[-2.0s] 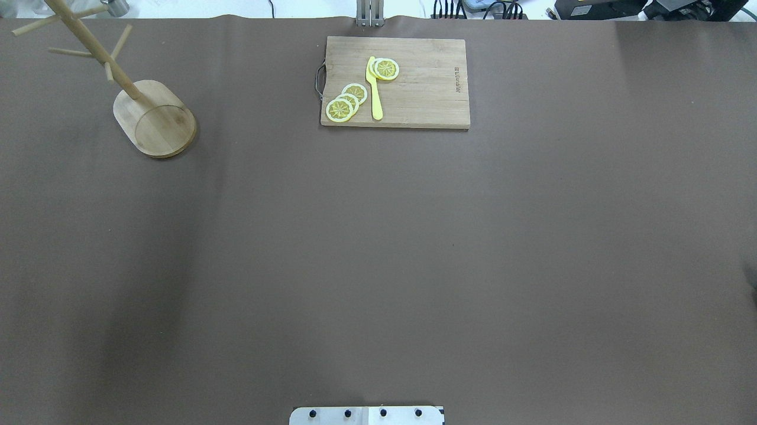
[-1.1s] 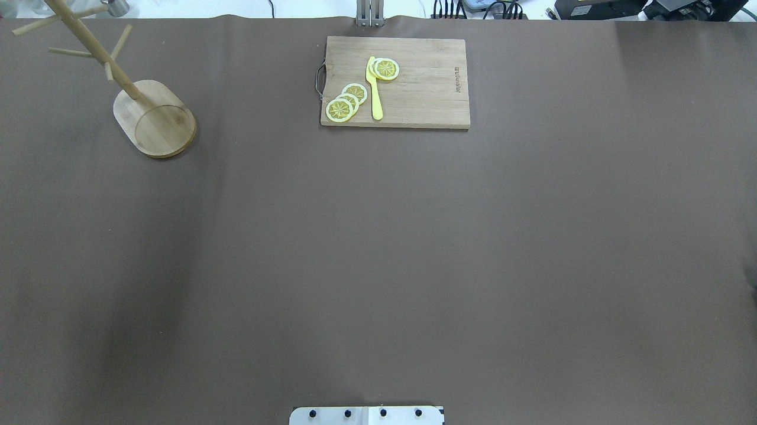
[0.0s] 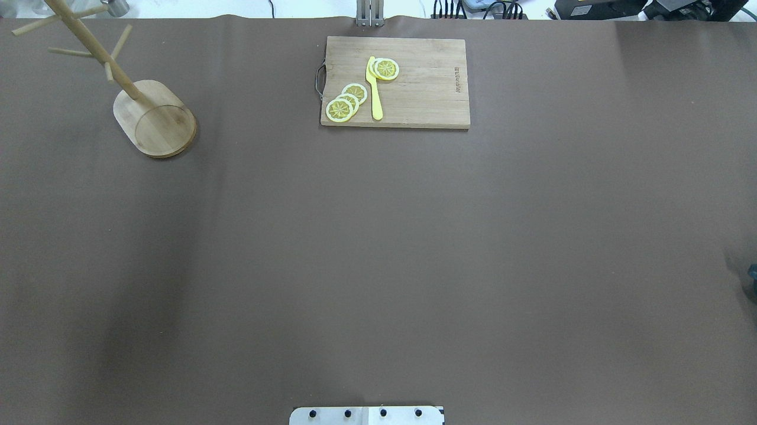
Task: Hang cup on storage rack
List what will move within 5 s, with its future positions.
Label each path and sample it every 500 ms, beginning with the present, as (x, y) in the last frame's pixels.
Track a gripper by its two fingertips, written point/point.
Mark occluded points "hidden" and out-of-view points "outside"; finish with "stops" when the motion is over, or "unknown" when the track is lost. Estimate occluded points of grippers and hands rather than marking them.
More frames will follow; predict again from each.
blue mug with yellow interior: (755, 279) hidden hidden (555, 106) (494, 145) (412, 182) (370, 189) (363, 197) (356, 204) stops
robot's right gripper: outside outside outside (661, 90)/(663, 89) (505, 130)/(507, 130) (436, 172)/(438, 171) (389, 165)/(391, 164) (381, 176)/(383, 176) (378, 187)/(384, 184) (361, 170)/(394, 158) (408, 129)/(456, 119)

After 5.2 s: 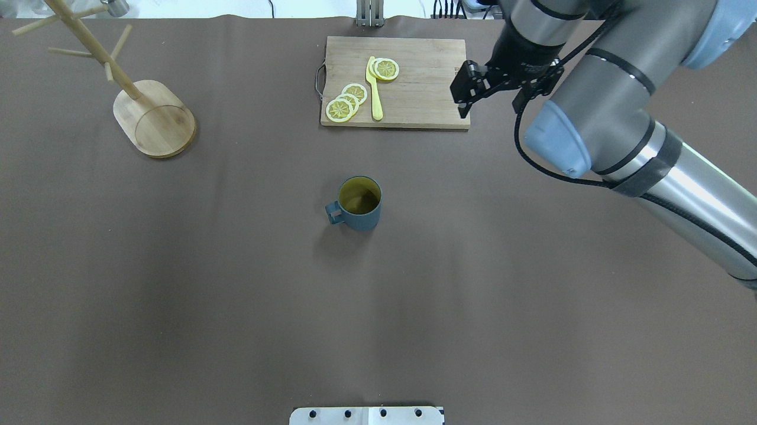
blue mug with yellow interior: (357, 203) (357, 203) (357, 203) (357, 203) (357, 203) (357, 203) (358, 203) (360, 204) (363, 175) (342, 125) (287, 97)
robot's left gripper: outside (15, 60)/(49, 84) (160, 94)/(189, 122) (256, 145)/(283, 172) (293, 180)/(319, 208) (318, 185)/(344, 212) (326, 186)/(350, 212) (340, 204)/(354, 218) (348, 189)/(354, 195) (323, 140)/(329, 142) (271, 117)/(275, 115)
robot's right gripper: (463, 112)/(512, 107) (595, 87)/(647, 84) (679, 92)/(731, 90) (694, 101)/(747, 99) (693, 100)/(746, 100) (692, 99)/(745, 98) (690, 98)/(743, 97) (690, 98)/(743, 97) (691, 97)/(744, 96) stops

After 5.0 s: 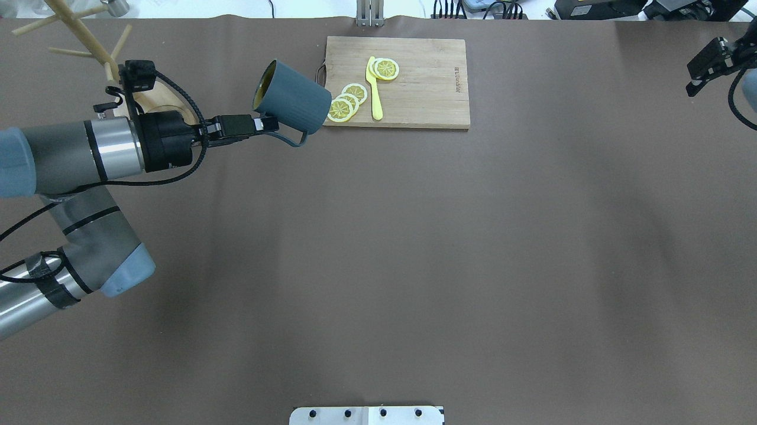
blue mug with yellow interior: (292, 100) (232, 66) (201, 48) (185, 40) (155, 17) (147, 6) (152, 19) (132, 19) (126, 14) (122, 11) (125, 7)
robot's left gripper: (275, 119)/(279, 117) (223, 85)/(225, 81) (196, 67)/(197, 61) (182, 56)/(181, 47) (153, 26)/(147, 14) (138, 9)/outside (156, 35)/(146, 24) (131, 30)/(120, 20) (127, 23)/(115, 13) (124, 19)/(112, 9) (131, 13)/(119, 3)
robot's right gripper: (692, 92)/(746, 91) (691, 89)/(746, 89) (687, 86)/(743, 87) (686, 85)/(742, 86) (681, 87)/(738, 88) (670, 91)/(727, 92) (671, 96)/(728, 97) (670, 98)/(727, 99) stops

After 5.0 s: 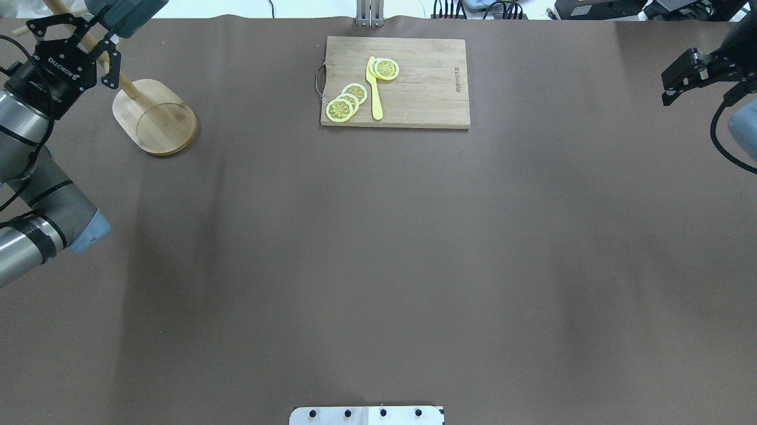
blue mug with yellow interior: (125, 7) (122, 3) (114, 3) (115, 10) (113, 14) (109, 17) (105, 18) (100, 19) (98, 19) (105, 21) (103, 22)
robot's left gripper: (130, 13)/(118, 4) (131, 2)/outside (122, 0)/outside (120, 15)/(109, 5) (118, 22)/(107, 12) (115, 23)/(104, 13) (109, 26)/(99, 17) (106, 27)/(95, 17) (104, 29)/(93, 20) (113, 41)/(78, 11) (113, 43)/(71, 7)
robot's right gripper: (666, 101)/(723, 102) (666, 103)/(723, 104) (662, 106)/(719, 107) (654, 110)/(711, 112) (651, 112)/(708, 114) stops

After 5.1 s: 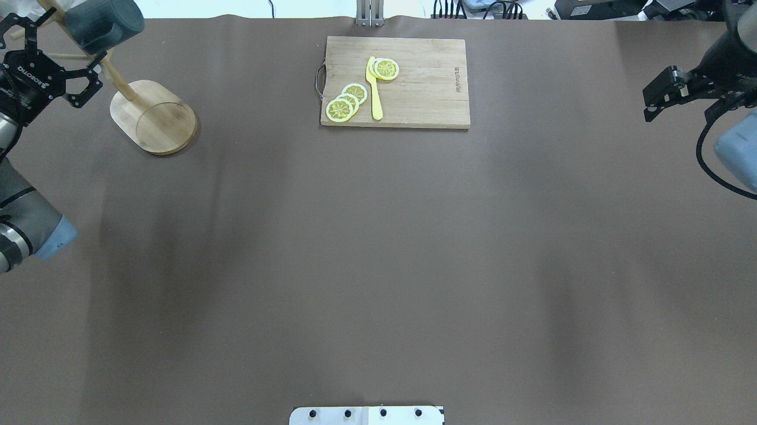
robot's left gripper: (111, 44)/(68, 7) (70, 65)/(12, 21) outside outside outside outside outside outside outside outside outside
robot's right gripper: (647, 117)/(703, 118) (647, 119)/(703, 120) (649, 126)/(705, 127) (700, 145)/(756, 145) outside outside stops

